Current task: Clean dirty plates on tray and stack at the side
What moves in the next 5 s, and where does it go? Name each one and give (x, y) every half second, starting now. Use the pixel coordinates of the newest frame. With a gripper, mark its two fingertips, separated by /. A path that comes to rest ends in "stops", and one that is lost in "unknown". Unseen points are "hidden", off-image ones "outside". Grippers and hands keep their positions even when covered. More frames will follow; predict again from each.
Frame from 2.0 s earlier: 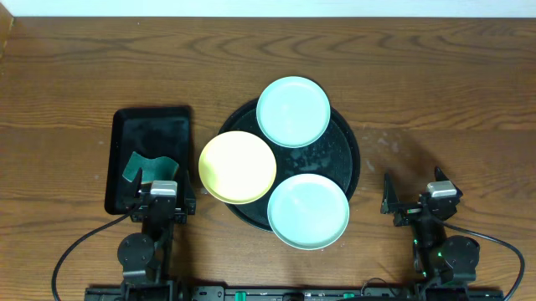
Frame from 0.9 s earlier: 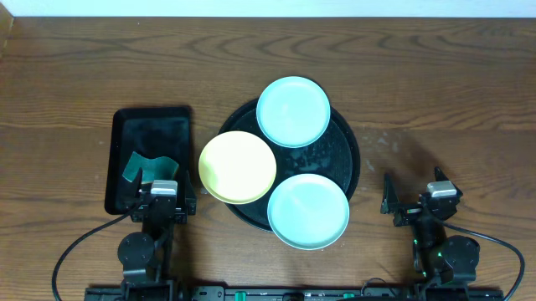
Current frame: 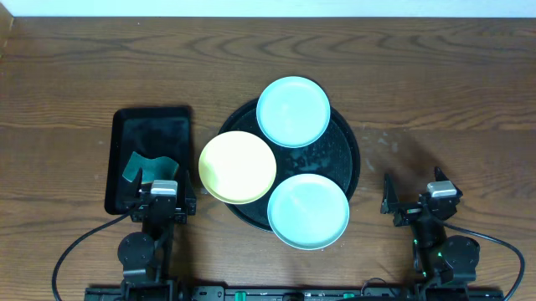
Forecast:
robot's left gripper: (155, 170)/(198, 175) (155, 170)/(198, 175) (155, 170)/(198, 175) (144, 158)/(191, 161) (129, 104)/(179, 106) (151, 126)/(191, 122) (142, 146)/(176, 131) (117, 159)/(150, 139) (116, 160)/(148, 140) (117, 163)/(150, 143) (130, 182)/(153, 160)
robot's right gripper: (387, 173)/(433, 168) (387, 173)/(433, 168) (387, 173)/(433, 168) (394, 162)/(445, 153) (392, 93)/(443, 81) (364, 98)/(400, 97) (295, 126)/(312, 125) (272, 159)/(284, 157) (272, 160)/(272, 160) (275, 164)/(275, 164) (276, 164)/(276, 164)

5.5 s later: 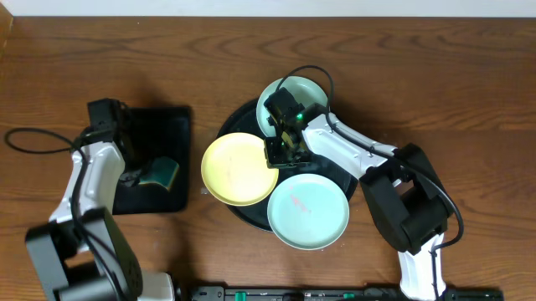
yellow plate: (240, 169) (240, 169) (240, 169) (240, 169) (241, 169) (241, 169) (241, 169) (241, 169) (242, 169) (243, 169) (257, 146)
green and yellow sponge: (152, 171) (155, 171) (173, 165) (215, 158) (230, 164) (238, 167) (239, 168) (215, 149) (176, 143) (140, 138) (140, 138)
robot's left gripper: (143, 174)/(157, 152) (156, 169)/(157, 167) (152, 148)/(153, 147) (227, 151)/(229, 151) (246, 159)/(248, 159) (232, 161)/(234, 161) (247, 158)/(249, 158) (217, 139)/(219, 139) (166, 122)/(168, 121) (137, 125)/(139, 124) (137, 125)/(139, 124)
robot's right gripper: (276, 164)/(276, 164) (276, 164)/(276, 164) (276, 164)/(276, 164) (277, 164)/(277, 164) (278, 164)/(278, 164) (278, 164)/(278, 164) (278, 164)/(278, 164) (278, 164)/(279, 164) (279, 163)/(280, 163) (279, 162)/(279, 162) (292, 131)/(292, 131)

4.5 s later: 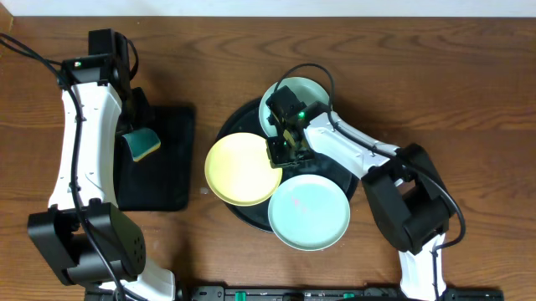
yellow plate: (243, 169) (258, 145) (260, 124) (263, 122) (259, 125) (344, 102) (395, 124) (404, 141) (400, 145) stops
green and yellow sponge: (140, 138) (140, 138) (140, 138) (140, 138) (141, 137) (148, 135) (167, 130) (171, 127) stops
robot's left gripper: (137, 125)/(139, 125) (137, 125)/(139, 124) (137, 125)/(139, 124) (137, 124)/(139, 123) (137, 124)/(139, 123) (144, 122)/(146, 121) (169, 114)/(171, 114) (170, 111)/(172, 111) stops
robot's right gripper: (279, 162)/(279, 162) (293, 129)/(293, 129) (289, 121)/(289, 121) (280, 119)/(280, 119) (287, 119)/(287, 119) (383, 97)/(383, 97) (441, 136)/(441, 136) (439, 157)/(439, 157) (428, 141)/(443, 149) (359, 165)/(378, 164) (335, 188)/(348, 183)

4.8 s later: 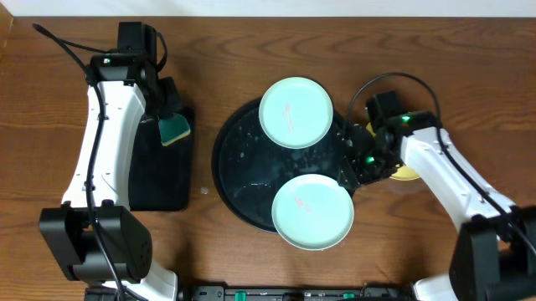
mint green plate: (312, 212) (312, 212) (282, 188) (272, 188) (273, 189) (273, 188) stops
green and yellow sponge: (172, 124) (172, 124) (172, 124) (172, 124) (174, 130) (199, 147) (231, 167) (262, 186) (269, 187) (275, 188) (281, 189)
robot's left gripper: (169, 108)/(171, 108) (169, 108)/(171, 108) (169, 108)/(171, 108) (169, 108)/(171, 108) (171, 114)/(173, 113) (190, 120)/(192, 120) (249, 154)/(251, 154) (272, 177)/(274, 177) (286, 176)/(288, 176) (265, 170)/(267, 170) (296, 177)/(298, 177)
robot's right gripper: (339, 183)/(356, 178) (338, 188)/(340, 188) (312, 164)/(312, 164) (306, 176)/(311, 175) (307, 181)/(312, 181) (309, 182)/(309, 182) stops

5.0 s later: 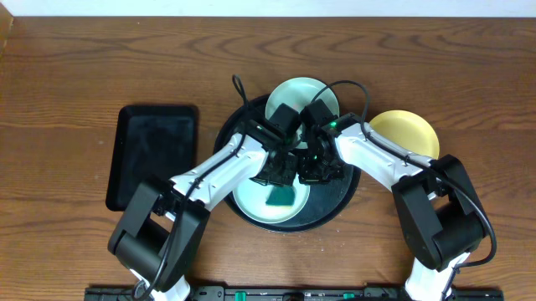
mint green plate: (271, 186) (270, 185) (270, 185) (269, 184) (269, 184) (276, 173) (284, 159) (289, 140) (291, 120) (299, 132) (333, 140)
green and yellow sponge: (281, 189) (273, 182) (267, 176) (264, 180) (251, 166) (223, 153) (191, 142) (178, 138) stops
robot's left gripper: (296, 177)/(298, 177) (261, 176)/(263, 176) (269, 160)/(271, 160) (263, 176)/(265, 176) (263, 162)/(265, 162) (192, 110)/(194, 110) (176, 119)/(177, 118) stops
robot's right gripper: (307, 183)/(307, 183) (306, 182)/(306, 182) (305, 183)/(305, 183) (305, 182)/(305, 182) (305, 182)/(305, 182) (306, 179)/(306, 179) (314, 150)/(314, 150) (319, 131)/(319, 131) (317, 118)/(317, 118) (316, 142)/(316, 142) (426, 125)/(426, 125)

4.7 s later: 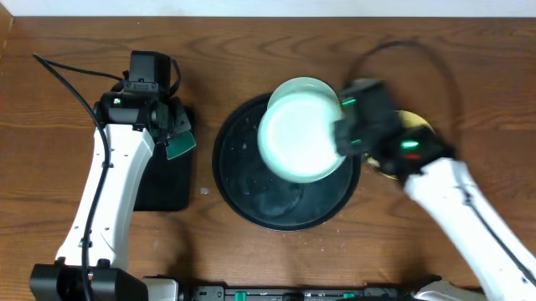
mint green plate: (302, 137) (354, 141) (405, 145) (403, 145) stops
mint green plate: (304, 113) (304, 113) (304, 113) (304, 113) (304, 113) (304, 113) (303, 118) (289, 143) (288, 155) (286, 157) (283, 156)
green and yellow sponge: (178, 139) (179, 139) (179, 139) (180, 138) (180, 137) (180, 137) (180, 137) (180, 137) (181, 135) (200, 137) (251, 143)
robot's left gripper: (176, 122)/(178, 121) (177, 122)/(179, 121) (177, 121)/(179, 120) (177, 119)/(179, 118) (177, 120)/(179, 119) (177, 120)/(179, 119) (177, 121)/(179, 120) (177, 121)/(179, 120) (177, 117)/(179, 117) (196, 120)/(198, 119) (258, 124)/(260, 123)
robot's right gripper: (339, 130)/(339, 130) (453, 133)/(453, 133) (444, 149)/(446, 150) (399, 76)/(415, 79) (332, 90)/(347, 87) (331, 102)/(336, 101) (333, 104)/(333, 104) (316, 125)/(316, 125) (312, 139)/(322, 136) (315, 150)/(320, 151) (316, 155)/(316, 155)

